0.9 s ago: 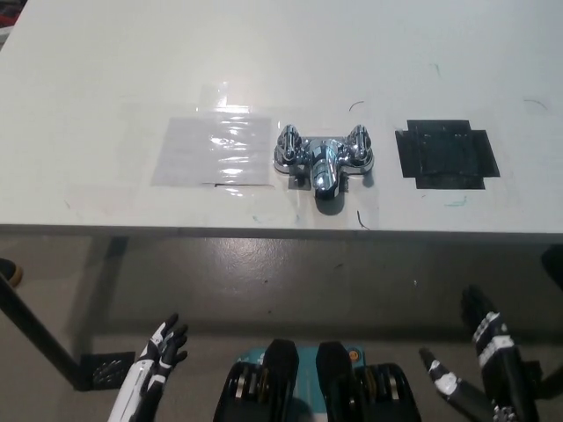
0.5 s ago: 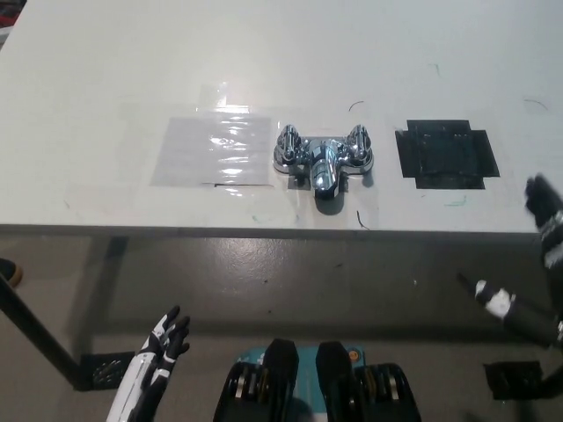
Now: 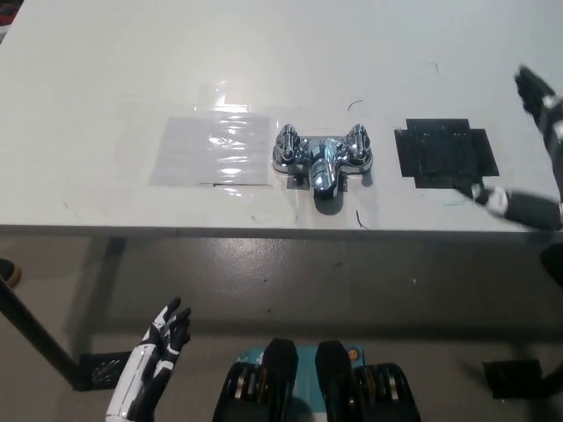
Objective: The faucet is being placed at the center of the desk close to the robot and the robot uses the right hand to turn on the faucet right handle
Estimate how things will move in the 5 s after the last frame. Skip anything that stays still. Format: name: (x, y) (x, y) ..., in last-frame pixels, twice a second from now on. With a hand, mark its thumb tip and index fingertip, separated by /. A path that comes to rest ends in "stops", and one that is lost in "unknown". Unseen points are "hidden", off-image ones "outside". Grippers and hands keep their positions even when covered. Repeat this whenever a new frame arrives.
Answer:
chrome faucet lever handle: (360, 142) (360, 142) (360, 142) (360, 142) (360, 142) (360, 142) (360, 142) (360, 142) (361, 142) (369, 139) (376, 135)
left robot hand: (187, 337)/(178, 300) (193, 305)/(183, 269) (191, 310)/(183, 274) (191, 309)/(184, 275) (191, 309)/(184, 275) (193, 310)/(186, 276) (193, 309)/(186, 273) (194, 307)/(187, 273) (194, 307)/(187, 272) (194, 303)/(188, 268) (194, 300)/(188, 265)
right robot hand: (455, 186)/(523, 69) (400, 86)/(438, 0) (347, 113)/(356, 28) (335, 120)/(341, 45) (340, 133)/(338, 59) (349, 142)/(348, 77) (355, 145)/(352, 84) (354, 149)/(348, 90) (350, 150)/(365, 102) (358, 146)/(375, 101) (375, 144)/(395, 102)

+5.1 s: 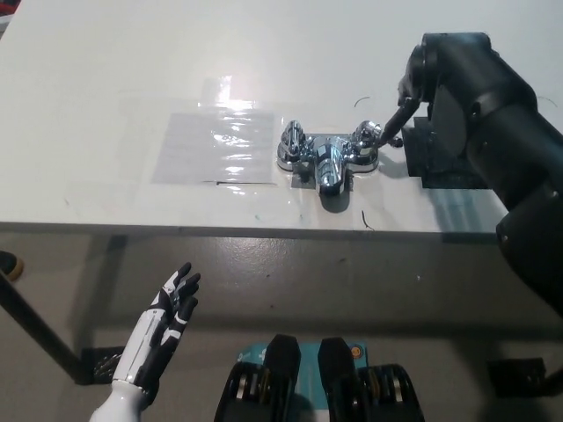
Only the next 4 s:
chrome faucet lever handle: (377, 134) (382, 126) stops
left robot hand: (194, 300)/(188, 265) (195, 299)/(188, 264) (195, 297)/(189, 261) (195, 296)/(189, 261) (196, 299)/(190, 266) (198, 294)/(193, 263) (202, 273)/(196, 240) (204, 266)/(197, 234) (204, 279)/(194, 245)
right robot hand: (378, 144)/(399, 102) (401, 128)/(417, 84) (456, 100)/(469, 52) (508, 39)/(531, 15) (506, 92)/(540, 40) (462, 222)/(504, 136) (427, 294)/(482, 185) (423, 323)/(481, 226) (417, 351)/(464, 277)

